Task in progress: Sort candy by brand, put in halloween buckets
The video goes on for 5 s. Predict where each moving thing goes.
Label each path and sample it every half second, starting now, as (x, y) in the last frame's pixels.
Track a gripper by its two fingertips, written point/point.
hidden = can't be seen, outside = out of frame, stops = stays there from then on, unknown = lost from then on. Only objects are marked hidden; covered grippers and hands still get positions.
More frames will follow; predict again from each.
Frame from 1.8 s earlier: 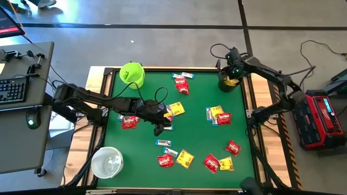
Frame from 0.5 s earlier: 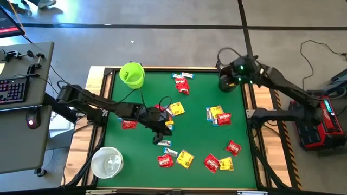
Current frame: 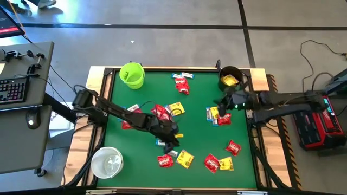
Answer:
yellow candy packet: (185, 159) (185, 159) (185, 159) (185, 159) (186, 161) (187, 162) (188, 163) (187, 161) (187, 153) (186, 145) (186, 137)
robot's left gripper: (179, 144)/(180, 146) (182, 146)/(184, 150) (179, 147)/(182, 152) (181, 150)/(183, 154) (184, 153)/(187, 156) (187, 151)/(188, 156) (188, 152)/(188, 157) (188, 155)/(187, 158) (188, 154)/(188, 154) (189, 145)/(189, 145) (190, 131)/(190, 131)
robot's right gripper: (213, 102)/(213, 102) (209, 115)/(209, 115) (209, 115)/(209, 115) (209, 115)/(209, 115) (209, 115)/(209, 115) (209, 116)/(209, 116) (209, 116)/(209, 116) (209, 116)/(209, 116) (210, 116)/(210, 116) (210, 118)/(210, 118) (205, 130)/(206, 126)

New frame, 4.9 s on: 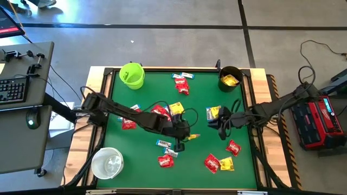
yellow candy packet: (185, 139) (188, 132) (191, 125) (191, 127) (192, 127) (194, 116) (195, 106) (202, 93) (224, 77) (227, 74) (230, 75)
robot's left gripper: (189, 134)/(189, 134) (190, 123)/(190, 123) (194, 123)/(194, 123) (195, 123)/(195, 123) (196, 125)/(196, 125) (196, 123)/(196, 123) (197, 112)/(198, 117) (196, 97)/(199, 104) (194, 96)/(198, 103) stops
robot's right gripper: (208, 126)/(208, 123) (199, 132)/(200, 126) (198, 131)/(198, 124) (198, 128)/(199, 122) (197, 132)/(197, 126) (196, 127)/(196, 127) (196, 112)/(196, 112) (206, 93)/(206, 93) (227, 78)/(227, 78) (231, 75)/(231, 75) (232, 74)/(232, 74)

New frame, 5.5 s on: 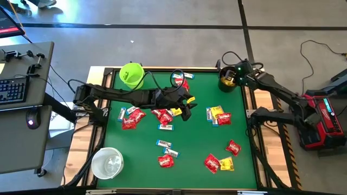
yellow candy packet: (226, 164) (226, 164) (226, 164) (226, 164) (226, 164) (226, 164) hidden hidden (225, 146) (220, 120) (221, 98)
robot's left gripper: (193, 97)/(197, 104) (192, 98)/(195, 105) (193, 99)/(195, 102) (194, 105)/(194, 105) stops
robot's right gripper: (234, 80)/(234, 80) (230, 76)/(234, 76) (223, 94)/(224, 94) (223, 127)/(223, 126) (225, 161)/(224, 155) (222, 166)/(221, 160) (223, 163)/(222, 159) (226, 162)/(226, 162) (224, 140)/(224, 140) (218, 114)/(218, 114) (220, 92)/(220, 92)

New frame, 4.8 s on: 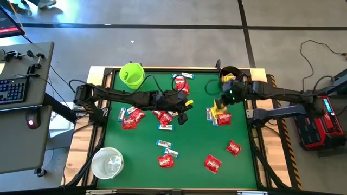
yellow candy packet: (219, 106) (223, 86) (226, 81) (228, 78) (229, 78) (229, 77) (229, 78) (230, 78) hidden hidden (230, 78)
robot's left gripper: (192, 107)/(193, 107) (192, 107)/(193, 107) (192, 106)/(192, 106) (192, 105)/(192, 106) (192, 105)/(192, 106) (192, 106)/(192, 106) (192, 106)/(192, 106) (192, 106)/(192, 107) (185, 110)/(185, 110) (182, 109)/(183, 111) (179, 109)/(180, 112)
robot's right gripper: (219, 100)/(219, 100) (225, 80)/(225, 80) (232, 73)/(232, 73) (237, 74)/(237, 74) (238, 74)/(238, 74) (236, 75)/(236, 75) (232, 76)/(235, 79) (236, 71)/(240, 74) (227, 76)/(227, 76) (231, 74)/(231, 74) (228, 79)/(228, 79)

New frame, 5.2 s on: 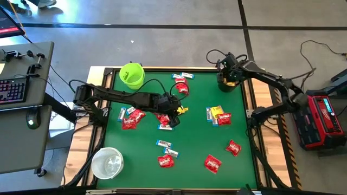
yellow candy packet: (177, 109) (177, 109) hidden hidden hidden (187, 116) (195, 119) (198, 121) (199, 122) (208, 110) (228, 82)
robot's left gripper: (178, 109)/(179, 112) (177, 108)/(179, 115) (178, 108)/(181, 115) (176, 109)/(179, 115) (179, 112)/(179, 113) (186, 117)/(186, 117) (194, 121)/(194, 121) (198, 121)/(198, 121) (198, 120)/(198, 120) (201, 103)/(202, 107) (200, 97)/(201, 102)
robot's right gripper: (228, 79)/(228, 79) (227, 77)/(227, 77) (225, 81)/(225, 81) (226, 80)/(226, 80) (225, 82)/(225, 82) (216, 101)/(216, 101) (202, 120)/(203, 115) (199, 125)/(200, 119) (198, 123)/(198, 122) (203, 116)/(203, 116) (231, 81)/(231, 81)

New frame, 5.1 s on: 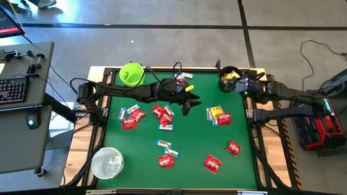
yellow candy packet: (217, 112) (217, 112) (217, 112) (217, 112) (217, 112) (217, 112) (217, 112) (217, 112) (216, 111) (216, 103) (226, 77)
robot's right gripper: (233, 78)/(233, 78) (231, 70)/(231, 70) (228, 71)/(228, 71) (225, 78)/(227, 79) (229, 81)/(234, 81) (224, 96)/(228, 94) (220, 108)/(224, 107) (219, 107)/(223, 105) (217, 110)/(219, 109) (216, 103)/(216, 103) (228, 73)/(228, 73)

